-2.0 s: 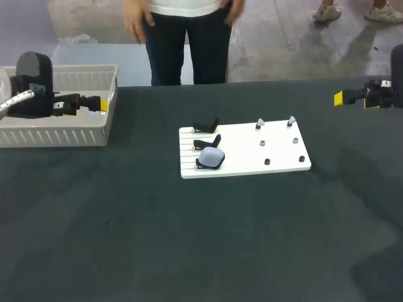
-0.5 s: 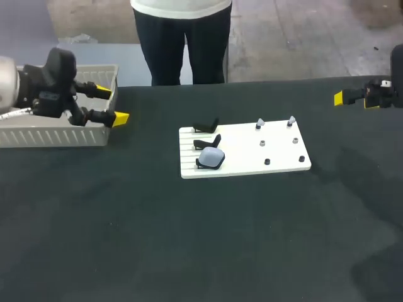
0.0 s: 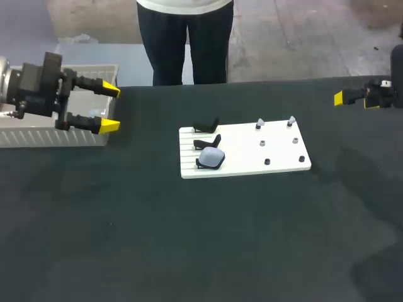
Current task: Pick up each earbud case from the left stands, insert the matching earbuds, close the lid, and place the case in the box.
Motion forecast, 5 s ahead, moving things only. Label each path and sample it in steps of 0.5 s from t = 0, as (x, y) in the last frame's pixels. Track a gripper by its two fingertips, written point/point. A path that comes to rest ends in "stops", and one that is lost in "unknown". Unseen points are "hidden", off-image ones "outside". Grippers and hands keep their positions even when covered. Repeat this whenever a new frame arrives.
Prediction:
robot's left gripper: (118, 93)/(118, 123) (146, 112)/(149, 141) (169, 127)/(175, 156) (172, 127)/(178, 156) (184, 136)/(190, 164) (196, 144)/(203, 171) (204, 146)/(209, 171) (208, 148)/(211, 170) (210, 146)/(213, 169) (210, 147)/(213, 168) (213, 150)/(214, 166)

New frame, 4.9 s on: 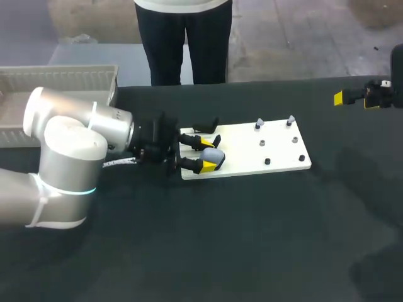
lavender earbud case: (212, 158) (212, 157) (212, 157) (212, 157) (212, 157) (212, 157) (212, 157) (212, 157) (212, 156) (208, 140) (219, 115)
robot's left gripper: (213, 149)/(214, 166) (213, 148)/(215, 167) (210, 147)/(212, 168) (208, 147)/(210, 169) (209, 151)/(209, 171) (210, 153)/(210, 169) (211, 154)/(211, 168) (212, 154)/(212, 166) (212, 156)/(212, 163) (208, 140)/(209, 147) (219, 114)/(220, 121)
robot's right gripper: (337, 102)/(366, 104) (337, 102)/(366, 104) (337, 102)/(366, 104) (337, 102)/(366, 104) (337, 102)/(366, 104) (337, 102)/(366, 104) (337, 102)/(366, 104) (337, 102)/(366, 104) (337, 102)/(366, 104) (337, 102)/(366, 104) (313, 112)/(341, 111)

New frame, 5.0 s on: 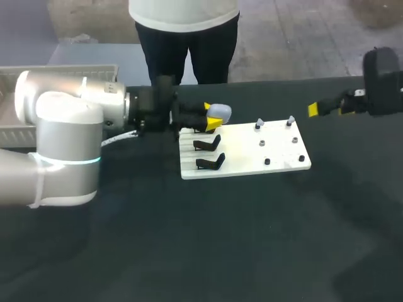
lavender earbud case: (219, 115) (236, 113) (249, 113) (249, 113) (248, 113) (230, 109) (221, 106) stops
robot's left gripper: (219, 114)/(220, 121) (243, 110)/(244, 118) (250, 112)/(250, 120) (252, 113)/(252, 121) (251, 117)/(251, 125) (233, 111)/(234, 119) (223, 107)/(224, 115) stops
robot's right gripper: (313, 112)/(341, 111) (280, 127)/(308, 122) (264, 126)/(291, 119) (256, 122)/(284, 116) (259, 115)/(286, 108) (276, 111)/(306, 102) (288, 114)/(320, 103) (293, 115)/(328, 102) (290, 112)/(325, 100) (288, 123)/(321, 109) (286, 125)/(316, 111)

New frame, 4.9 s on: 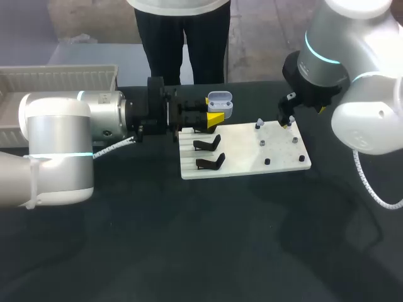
robot's right gripper: (286, 125)/(317, 111) (283, 125)/(314, 112) (289, 125)/(307, 117) (288, 125)/(303, 119) (289, 123)/(300, 119) (289, 124)/(297, 121) (290, 122)/(296, 119) (290, 110)/(296, 108) (284, 107)/(290, 104) (284, 107)/(290, 104) (273, 106)/(281, 106)

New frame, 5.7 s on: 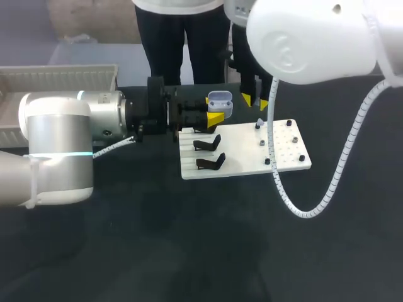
robot's right gripper: (255, 105)/(263, 107) (240, 99)/(248, 102) (225, 93)/(232, 95) (223, 96)/(231, 99) (222, 97)/(229, 99) (222, 100)/(229, 102) (221, 105)/(230, 108) (215, 91)/(255, 99) (249, 98)/(293, 107) (258, 101)/(300, 111) (259, 104)/(299, 115)

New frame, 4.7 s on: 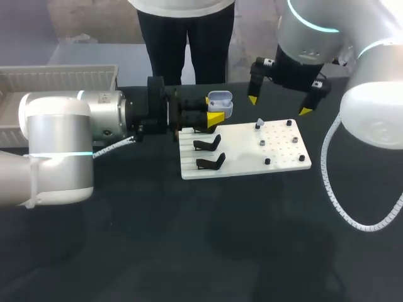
robot's right gripper: (258, 102)/(301, 111) (258, 108)/(296, 117) (250, 119)/(285, 127) (248, 122)/(280, 130) (252, 123)/(272, 128) (252, 125)/(268, 129) (254, 125)/(265, 128) (257, 126)/(263, 128) (259, 120)/(265, 121) (268, 112)/(275, 113) (269, 112)/(276, 112)

